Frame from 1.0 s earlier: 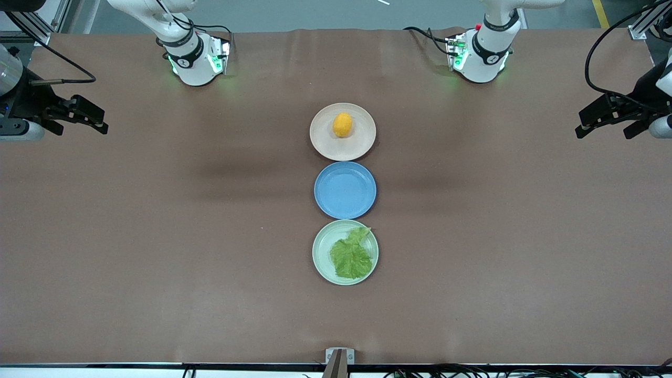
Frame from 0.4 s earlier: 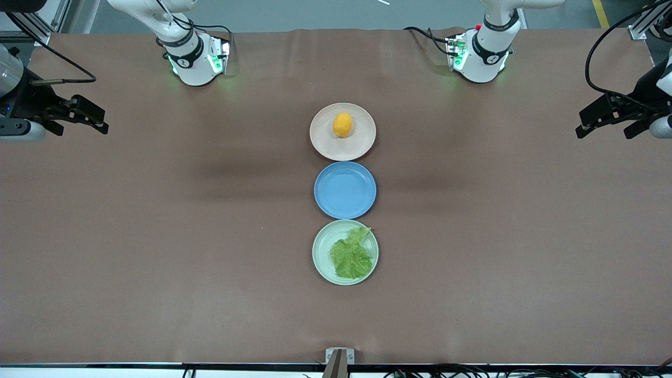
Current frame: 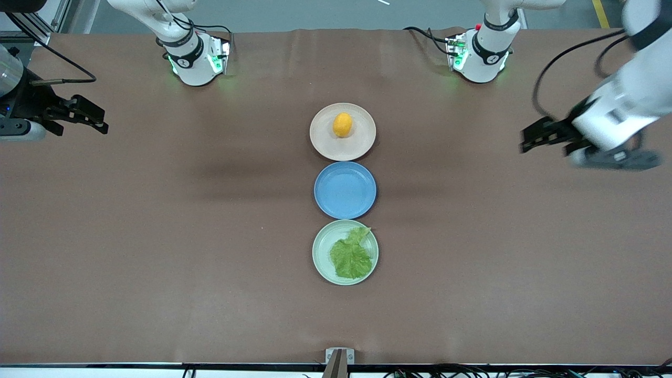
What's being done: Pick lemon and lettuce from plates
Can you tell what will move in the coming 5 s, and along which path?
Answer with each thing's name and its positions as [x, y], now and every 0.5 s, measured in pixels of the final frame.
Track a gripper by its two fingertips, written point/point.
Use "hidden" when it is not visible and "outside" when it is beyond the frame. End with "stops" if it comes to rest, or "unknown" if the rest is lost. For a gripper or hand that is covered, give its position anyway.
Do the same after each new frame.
yellow lemon: [342, 125] [342, 125] [342, 125] [342, 125] [342, 125] [342, 125] [342, 125] [342, 126] [339, 128] [291, 155] [225, 189]
green lettuce leaf: [352, 255] [352, 255] [352, 255] [352, 255] [352, 255] [352, 255] [352, 254] [353, 248] [389, 230] [426, 219] [453, 213]
robot's left gripper: [525, 149]/[565, 152] [399, 197]/[432, 197] [361, 232]/[389, 224] [349, 250]/[373, 240] [344, 252]/[367, 243] [347, 252]/[365, 245] [352, 251]/[358, 248] [352, 254]/[352, 253] [382, 235]/[383, 235] [439, 219]/[440, 219] [458, 216]/[459, 215]
robot's right gripper: [64, 132]/[105, 130] [67, 136]/[108, 134] [117, 168]/[151, 169] [214, 149]/[246, 157] [298, 125]/[325, 132] [320, 123]/[344, 132] [325, 123]/[348, 133] [331, 118]/[353, 127] [333, 123]/[349, 129] [308, 143]/[326, 150] [207, 189]/[228, 191]

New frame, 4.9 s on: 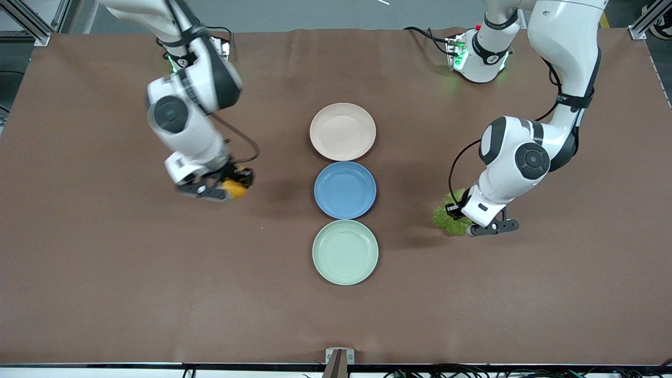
yellow lemon: [234, 186] [187, 205] [183, 211] [186, 207] stops
green lettuce leaf: [452, 214] [462, 210] [466, 214] stops
robot's left gripper: [455, 218]/[456, 218] [467, 207]/[468, 207] [464, 205]/[478, 205] [484, 190]/[513, 191] [527, 162]/[562, 164] [574, 147]/[617, 148] [582, 145]/[627, 147] [584, 128]/[629, 130] [588, 125]/[633, 126] [589, 126]/[634, 127] [593, 128]/[639, 128]
robot's right gripper: [226, 181]/[247, 185] [176, 204]/[196, 204] [172, 209]/[191, 209] [176, 205]/[195, 205] [170, 210]/[195, 209] [129, 201]/[162, 199] [91, 192]/[128, 191] [64, 194]/[104, 194] [66, 186]/[107, 185] [65, 167]/[105, 167] [68, 142]/[108, 142]

